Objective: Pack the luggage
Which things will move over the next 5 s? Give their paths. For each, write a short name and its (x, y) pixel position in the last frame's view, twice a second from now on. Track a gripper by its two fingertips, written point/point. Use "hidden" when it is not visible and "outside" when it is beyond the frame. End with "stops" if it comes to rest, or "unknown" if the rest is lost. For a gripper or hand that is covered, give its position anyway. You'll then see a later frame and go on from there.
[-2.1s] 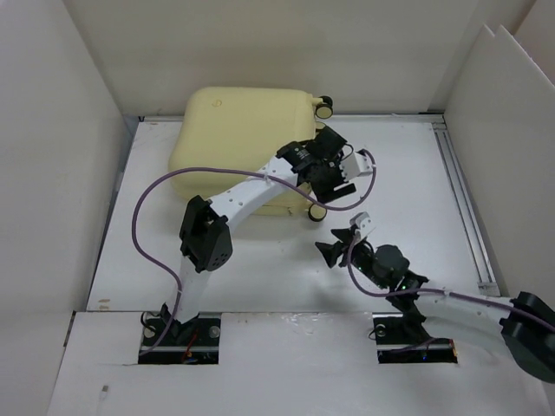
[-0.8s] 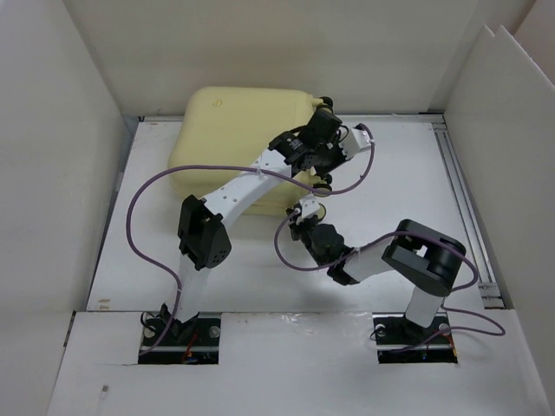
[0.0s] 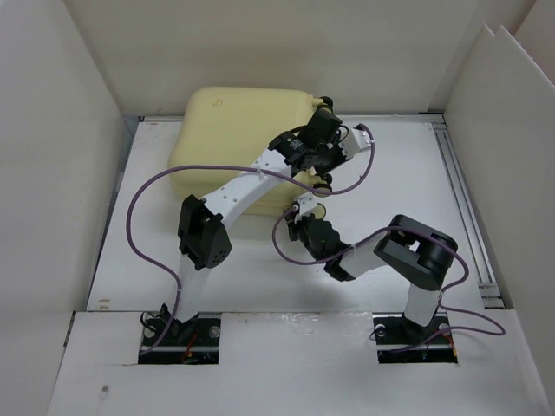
pale yellow wheeled suitcase: (245, 151) (248, 151) (251, 152) (252, 153) (252, 152) (250, 152) (246, 155) (238, 161) (237, 164) stops
robot's left gripper: (334, 165)/(335, 167) (329, 162)/(330, 163) (327, 152)/(332, 170) (332, 161)/(337, 190) (338, 174)/(340, 187) (336, 170)/(339, 183) (331, 179)/(332, 192) (302, 211)/(298, 225) (286, 230)/(281, 245) (284, 229)/(279, 245) (277, 222)/(274, 241)
robot's right gripper: (285, 211)/(285, 211) (300, 210)/(300, 210) (307, 209)/(307, 209) (305, 210)/(305, 210) (307, 211)/(307, 211) (320, 204)/(320, 204) (319, 200)/(319, 200) (301, 207)/(301, 207) (326, 179)/(326, 179) (331, 165)/(331, 165) (334, 155)/(339, 151)

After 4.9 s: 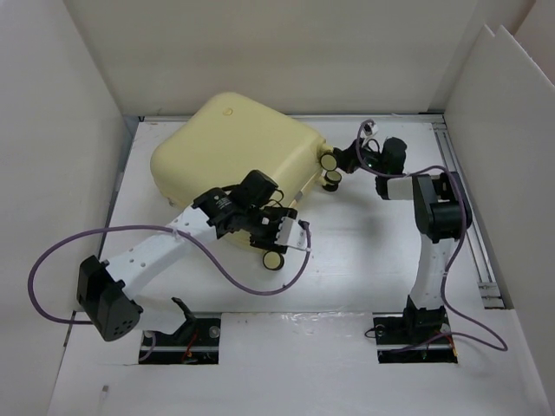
pale yellow wheeled suitcase: (237, 166) (237, 166) (237, 166) (252, 160) (265, 156) stops
robot's left gripper: (282, 227)/(278, 243) (236, 133)/(257, 156) (133, 190)/(142, 187) (175, 148)/(187, 148) (167, 119)/(203, 127) (259, 207)/(275, 237) (261, 210)/(281, 237) (272, 219)/(283, 231) (271, 216)/(283, 229) (268, 214)/(279, 229) (258, 218)/(268, 233)
robot's right gripper: (329, 157)/(329, 157) (367, 104)/(383, 100) (297, 125)/(309, 118) (318, 160)/(334, 153) (317, 191)/(338, 182) (296, 243)/(314, 233) (292, 236)/(305, 231) (295, 226)/(297, 225) (299, 224)/(299, 224) (329, 190)/(329, 190) (356, 149)/(356, 149)

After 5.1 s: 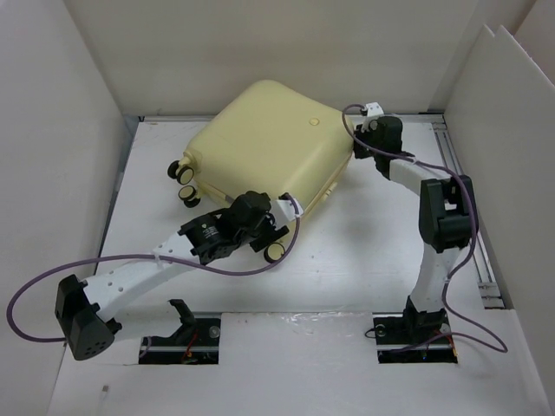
pale yellow wheeled suitcase: (268, 157) (267, 156) (262, 165) (267, 173) (282, 177) (284, 176) stops
robot's left gripper: (258, 217)/(268, 233) (220, 164)/(245, 191) (183, 224)/(190, 226) (171, 134)/(183, 141) (218, 139)/(236, 164) (212, 183)/(226, 204) (147, 126)/(178, 131) (178, 133)/(208, 125) (180, 143)/(209, 132) (191, 143)/(204, 137) (191, 144)/(206, 139)
robot's right gripper: (354, 144)/(354, 144) (338, 132)/(338, 132) (333, 144)/(333, 144) (289, 249)/(289, 249) (282, 262)/(282, 262) (295, 255)/(295, 255) (296, 255)/(296, 255) (296, 255)/(296, 255) (296, 255)/(296, 255) (298, 254)/(298, 254) (312, 250)/(312, 250)

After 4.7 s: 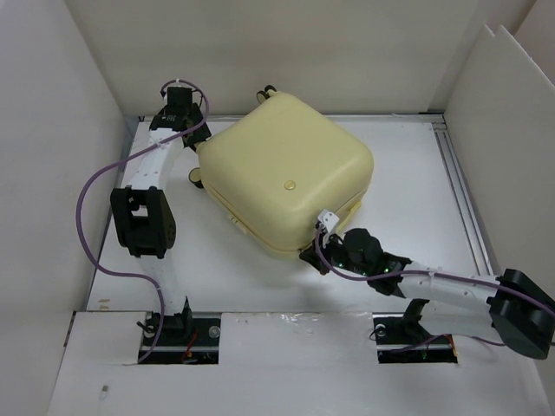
pale yellow wheeled suitcase: (285, 174) (290, 171) (291, 171) (299, 168) (303, 166) (303, 164) (298, 162) stops
robot's left gripper: (191, 143)/(205, 137) (194, 145)/(209, 140) (195, 144)/(210, 139) (205, 141)/(206, 141) (194, 141)/(202, 142) (218, 205)/(219, 207) (202, 168)/(206, 169) (325, 166)/(336, 181) (367, 197)/(375, 213) (363, 199)/(371, 215) (358, 198)/(369, 219)
robot's right gripper: (300, 253)/(300, 253) (329, 245)/(329, 245) (358, 215)/(358, 215) (388, 172)/(388, 172) (386, 159)/(386, 159) (381, 156)/(381, 156) (375, 164)/(377, 163) (384, 167)/(390, 165) (399, 163)/(412, 161) (408, 166)/(422, 164) (410, 164)/(424, 162)

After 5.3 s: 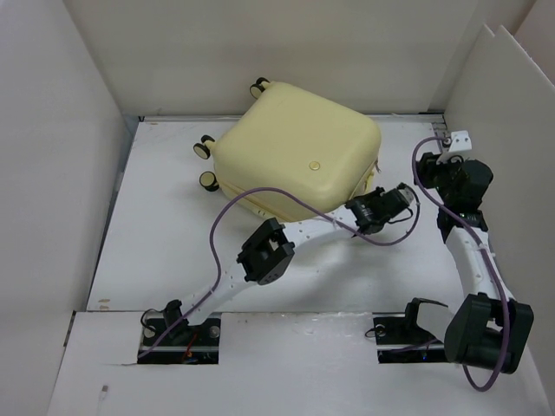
pale yellow wheeled suitcase: (296, 161) (279, 151) (273, 154) (273, 154) (273, 154) (273, 154) (273, 154) (277, 157) (280, 159) (280, 159) (272, 158)
robot's left gripper: (355, 202)/(356, 205) (315, 222)/(316, 226) (291, 235)/(291, 239) (290, 236)/(291, 239) (290, 236)/(291, 239) (290, 236)/(291, 239) (290, 236)/(291, 239) (294, 235)/(295, 239) (302, 236)/(303, 239) (304, 236)/(305, 240) (299, 231)/(300, 235)
robot's right gripper: (412, 161)/(427, 159) (396, 175)/(412, 170) (346, 216)/(359, 206) (318, 223)/(331, 215) (322, 217)/(327, 215) (330, 213)/(330, 213) (327, 215)/(329, 215) (345, 210)/(345, 210) (359, 201)/(359, 201) (363, 186)/(363, 186) (345, 168)/(345, 168)

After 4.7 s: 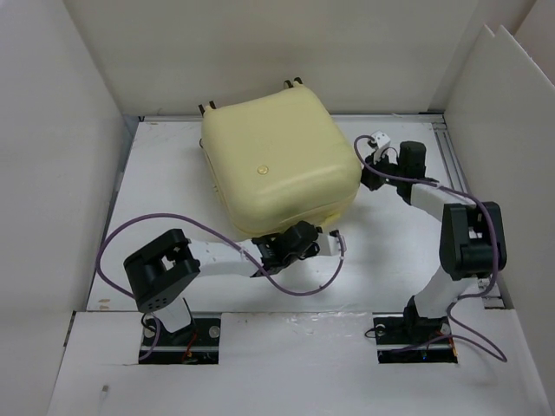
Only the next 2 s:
pale yellow wheeled suitcase: (279, 159) (265, 157) (265, 159) (249, 169) (246, 170)
robot's left gripper: (304, 235)/(305, 239) (297, 229)/(298, 233) (267, 129)/(284, 143) (158, 186)/(173, 186) (151, 180)/(168, 178)
robot's right gripper: (356, 174)/(356, 174) (341, 167)/(341, 167) (339, 169)/(339, 169) (313, 204)/(313, 204) (321, 200)/(342, 189)

